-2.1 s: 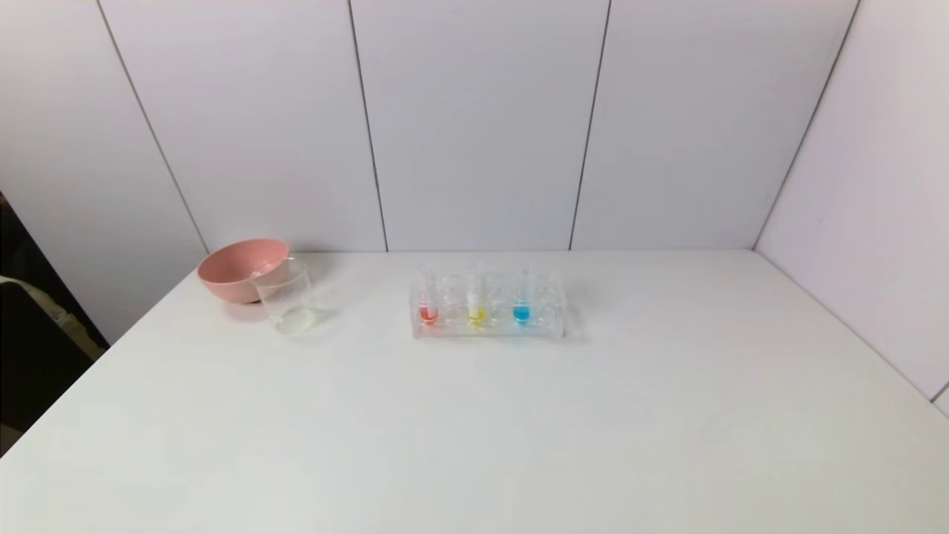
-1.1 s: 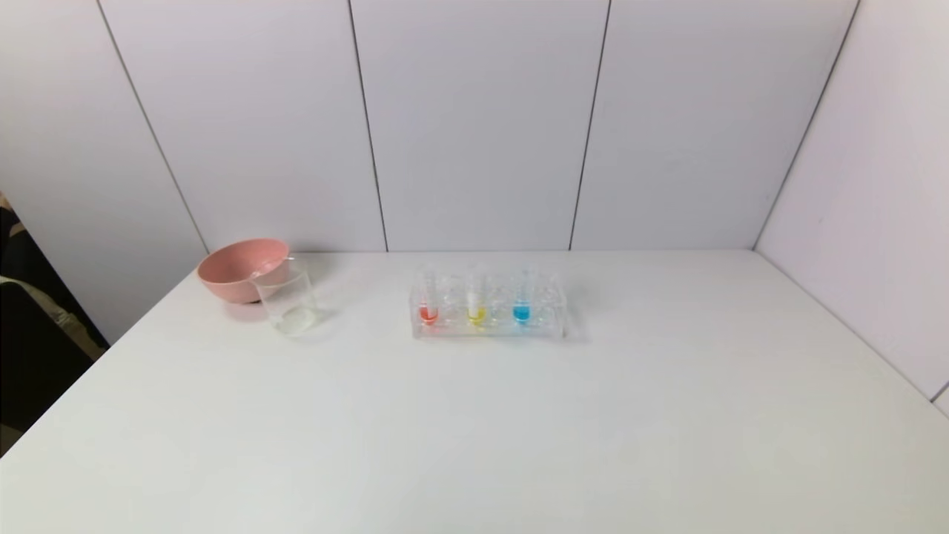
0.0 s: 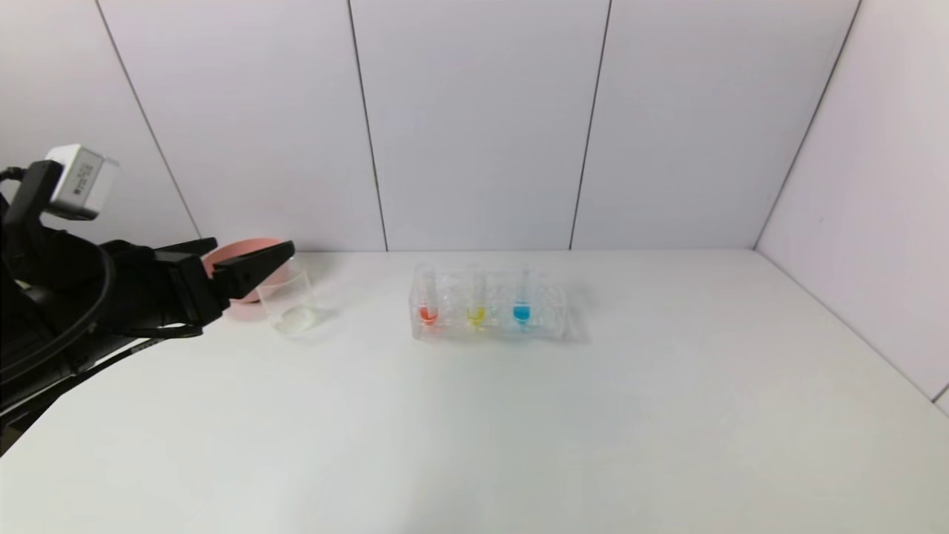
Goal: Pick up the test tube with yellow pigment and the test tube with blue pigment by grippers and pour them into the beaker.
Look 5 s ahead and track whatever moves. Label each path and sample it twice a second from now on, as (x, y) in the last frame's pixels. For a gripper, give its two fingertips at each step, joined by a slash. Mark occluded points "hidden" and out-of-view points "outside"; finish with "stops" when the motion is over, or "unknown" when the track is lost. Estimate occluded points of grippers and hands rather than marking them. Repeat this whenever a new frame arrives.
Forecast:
robot's left gripper: (216, 247)/(284, 250) (309, 266)/(369, 275) (376, 281)/(439, 294) (411, 292)/(477, 303) (421, 288)/(486, 294) (433, 284)/(496, 289) (440, 281)/(500, 284) (437, 274)/(495, 276) (433, 271)/(491, 273) (429, 275)/(485, 276) (432, 274)/(470, 275)

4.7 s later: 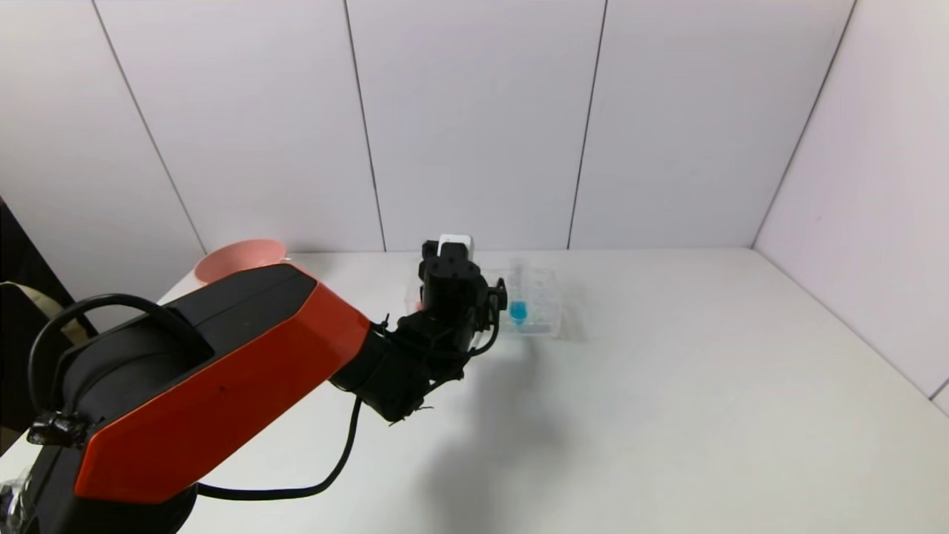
test tube with yellow pigment: hidden hidden hidden hidden hidden hidden hidden hidden (451, 218) (406, 196) (350, 193)
robot's left gripper: (427, 275)/(480, 276) (443, 274)/(463, 275) (446, 275)/(460, 275) (446, 272)/(460, 272) (449, 265)/(463, 265) (453, 253)/(468, 253) (457, 240)/(472, 240) (457, 229)/(474, 230) (441, 205)/(458, 205) (400, 183)/(417, 184) (351, 178)/(369, 179)

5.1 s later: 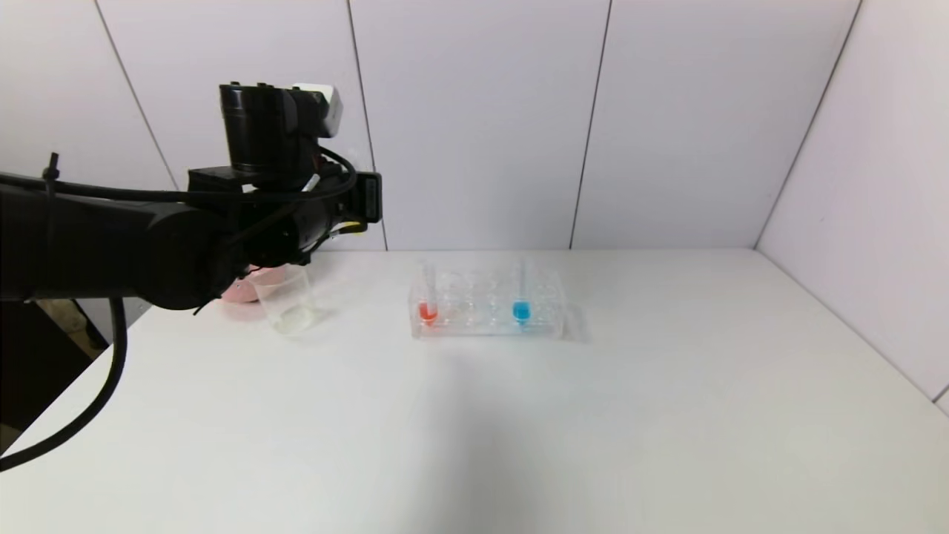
test tube with yellow pigment: (342, 193) (296, 201) (241, 207) (200, 212) (187, 214) (183, 217) (184, 216) (185, 225) (181, 227) (190, 231) (188, 223)
robot's left gripper: (343, 179)/(361, 180) (287, 189)/(305, 190) (226, 195)/(246, 195) (186, 204)/(206, 203) (179, 204)/(198, 203) (173, 209)/(193, 208) (176, 206)/(195, 205) (176, 214)/(195, 213) (174, 217)/(193, 216) (181, 222)/(200, 221) (179, 213)/(198, 212)

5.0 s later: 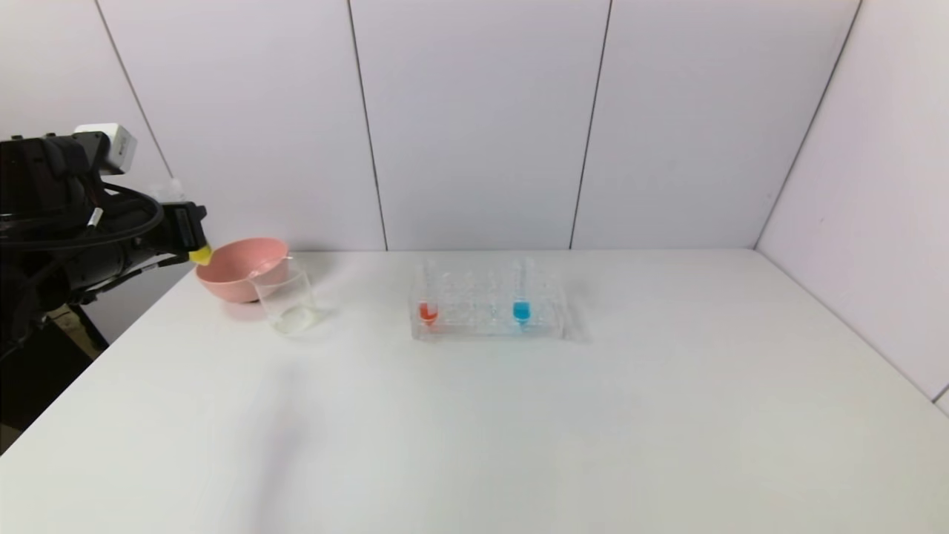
test tube with yellow pigment: (188, 223) (187, 217) (188, 214) (200, 207) (212, 200) (209, 207) (212, 215) (212, 223) (214, 234) (213, 241) (213, 246)
robot's left gripper: (179, 213)/(198, 212) (177, 206)/(195, 206) (180, 204)/(198, 204) (189, 193)/(206, 197) (210, 188)/(224, 195) (213, 195)/(225, 204) (217, 203)/(227, 215) (218, 210)/(225, 224) (223, 224)/(227, 238) (224, 233)/(227, 247) (222, 238)/(224, 252)

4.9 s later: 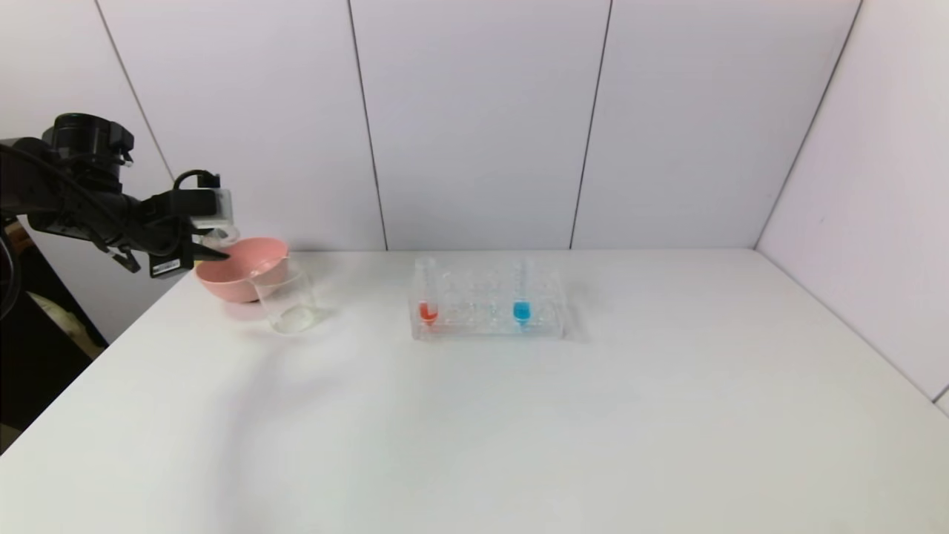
test tube with yellow pigment: (212, 246) (214, 247) (211, 250) (207, 252) (205, 257) (208, 258) (213, 257) (222, 256) (233, 247) stops
robot's left gripper: (222, 239)/(223, 253) (224, 241)/(225, 255) (221, 245)/(221, 260) (213, 252)/(211, 266) (211, 258)/(209, 272) (213, 261)/(210, 275) (218, 260)/(216, 274) (229, 254)/(226, 268) (235, 241)/(232, 255) stops

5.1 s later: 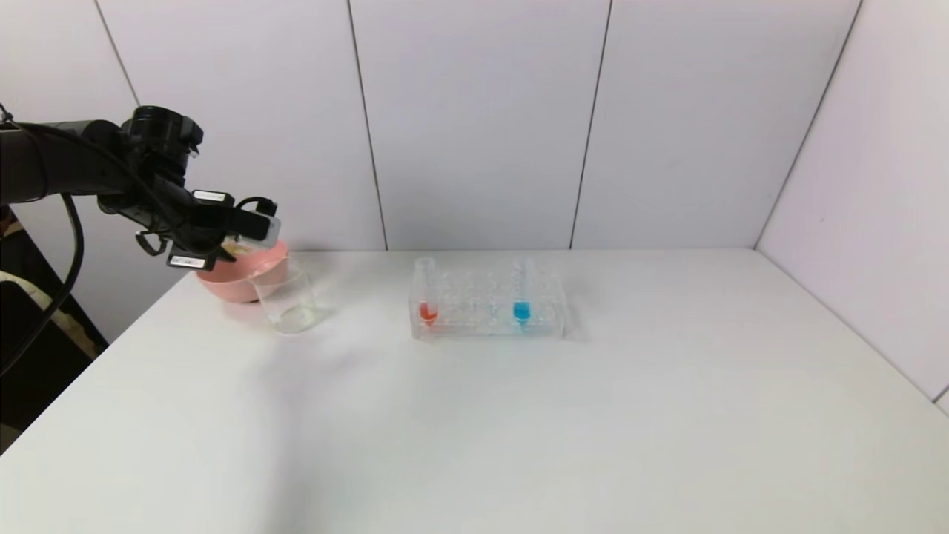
robot's left gripper: (236, 241)/(232, 255) (237, 239)/(233, 253) (233, 242)/(229, 256) (229, 248)/(225, 261) (230, 250)/(226, 264) (231, 252)/(226, 266) (229, 254)/(224, 268) (223, 253)/(218, 267) stops

